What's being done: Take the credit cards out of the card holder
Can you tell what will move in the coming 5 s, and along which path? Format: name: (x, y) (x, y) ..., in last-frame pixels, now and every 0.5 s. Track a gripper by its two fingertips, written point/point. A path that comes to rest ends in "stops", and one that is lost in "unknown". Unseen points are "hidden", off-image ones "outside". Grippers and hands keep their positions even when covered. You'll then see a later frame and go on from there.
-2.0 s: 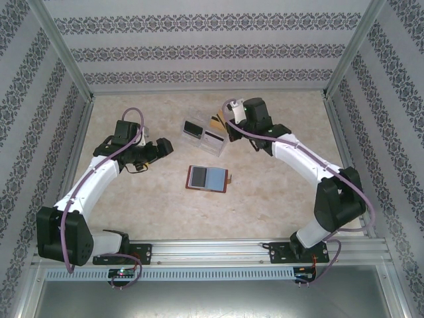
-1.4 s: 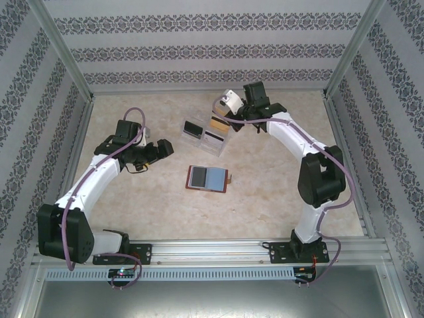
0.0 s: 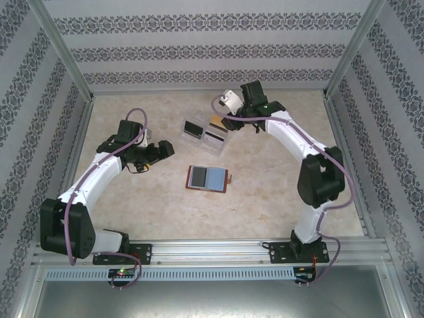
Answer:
robot's left gripper: (153, 162)/(172, 153) (150, 160)/(169, 151) (156, 165)/(174, 155) (174, 169)/(186, 163) (189, 174)/(194, 171) (191, 176)/(194, 174) (191, 177)/(193, 176) stops
robot's right gripper: (224, 122)/(231, 115) (208, 146)/(221, 141) (204, 171)/(214, 174) (201, 172)/(207, 175) (204, 175)/(208, 177) stops

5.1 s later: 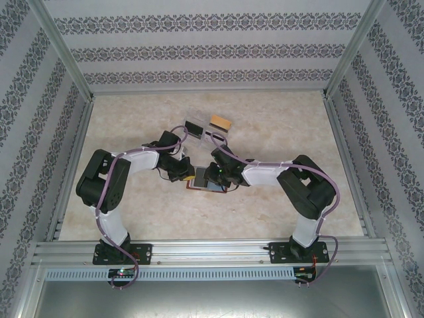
black credit card: (201, 178) (201, 177) (203, 175) (207, 171) (208, 167) (205, 156) (203, 149) (201, 144) (199, 142) (197, 142) (197, 138)
robot's left gripper: (194, 177)/(195, 177) (194, 176)/(195, 176) (193, 176)/(198, 173) (192, 168)/(203, 161) (191, 170)/(202, 158) (200, 152)/(203, 146) (202, 145)/(202, 145) (200, 140)/(200, 140) (197, 137)/(197, 137) (195, 138)/(196, 137) (171, 155)/(181, 140)
robot's right gripper: (206, 177)/(210, 179) (208, 176)/(208, 177) (214, 176)/(215, 176) (214, 169)/(215, 169) (215, 164)/(216, 164) (212, 152)/(212, 152) (210, 150)/(210, 150) (203, 144)/(206, 150) (202, 143)/(203, 145) (202, 143)/(202, 143) (201, 140)/(201, 141)

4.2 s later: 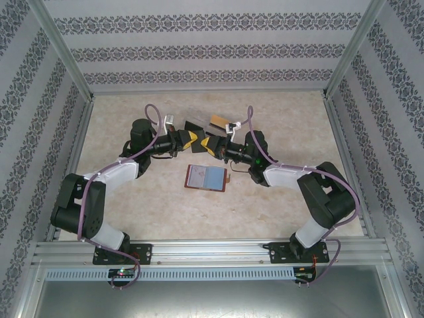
black credit card: (198, 141) (197, 143) (196, 133) (193, 122) (192, 124) (192, 126) stops
robot's left gripper: (196, 137)/(196, 137) (188, 147)/(193, 136) (161, 162)/(173, 147) (151, 165)/(164, 149) stops
robot's right gripper: (202, 143)/(202, 144) (201, 144)/(201, 144) (200, 135)/(200, 136) (196, 124)/(197, 124) (192, 121)/(192, 120) (193, 121)/(194, 121) (196, 124)/(196, 123) (196, 126)/(198, 122) (196, 127)/(205, 120) (202, 163)/(218, 160) (200, 172)/(214, 172)

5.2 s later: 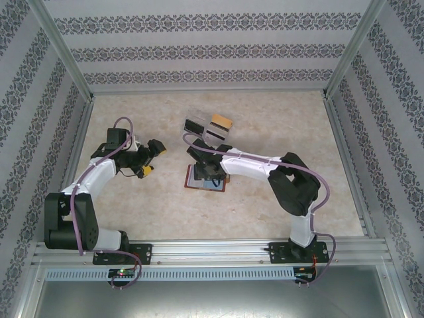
white credit card: (197, 176) (197, 176) (197, 176) (197, 176) (197, 176) (197, 176) (198, 176) (201, 176) (205, 175) (209, 175) (212, 177)
robot's left gripper: (154, 167)/(166, 152) (160, 168)/(169, 157) (177, 174)/(183, 169) (187, 178)/(192, 174) (188, 178)/(194, 175) (190, 180)/(194, 178) (192, 180)/(196, 178) (196, 180)/(199, 178) (202, 178)/(206, 176) (212, 176)/(218, 172) (209, 174)/(214, 171)
robot's right gripper: (200, 175)/(214, 175) (204, 179)/(216, 178) (205, 178)/(216, 178) (206, 178)/(216, 178) (206, 178)/(216, 178) (206, 178)/(216, 178) (206, 178)/(216, 178) (206, 177)/(216, 177) (218, 167)/(230, 168) (228, 164)/(240, 167) (222, 166)/(231, 168)

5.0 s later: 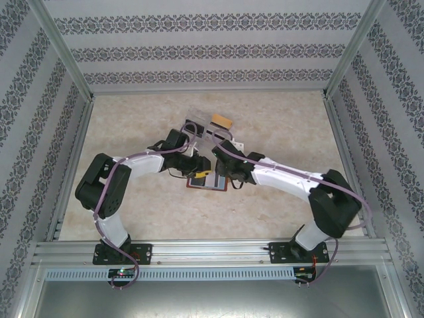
white credit card: (212, 177) (212, 177) (212, 177) (211, 177) (211, 173) (208, 158) (204, 143) (203, 136) (203, 135) (211, 131) (220, 126)
robot's left gripper: (208, 173)/(213, 171) (203, 174)/(207, 172) (204, 176)/(208, 174) (205, 177)/(208, 175) (206, 176)/(207, 176) (198, 171)/(199, 171) (191, 151)/(191, 151) (199, 136)/(199, 136) (198, 136)/(198, 135) (190, 138)/(197, 130) (149, 144)/(168, 133)
robot's right gripper: (221, 166)/(230, 168) (216, 176)/(221, 176) (214, 177)/(220, 178) (215, 177)/(219, 178) (215, 177)/(219, 178) (216, 177)/(221, 178) (208, 151)/(220, 157) (210, 137)/(216, 145) (210, 135)/(211, 138) (215, 134)/(216, 135) (226, 127)/(226, 127)

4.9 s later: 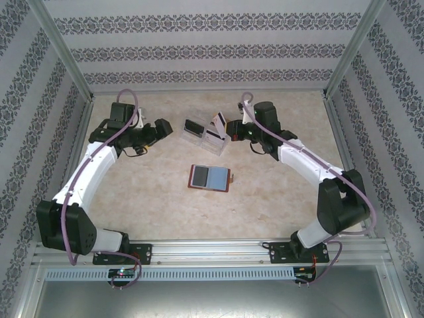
white credit card: (220, 125) (221, 131) (217, 134) (214, 136) stops
robot's left gripper: (153, 143)/(171, 132) (135, 146)/(155, 135) (136, 147)/(156, 137) (136, 147)/(156, 137) (136, 147)/(156, 137) (137, 147)/(156, 137) (138, 148)/(157, 138) (146, 152)/(165, 142) (171, 162)/(184, 155) (188, 172)/(198, 168) (192, 172)/(195, 170)
robot's right gripper: (225, 127)/(226, 127) (222, 128)/(222, 128) (218, 135)/(218, 134) (217, 135)/(217, 134) (219, 134)/(220, 134) (218, 136)/(220, 132) (219, 127)/(225, 123) (207, 163)/(218, 164) (204, 175)/(213, 177) (206, 174)/(212, 176) (203, 173)/(206, 174)

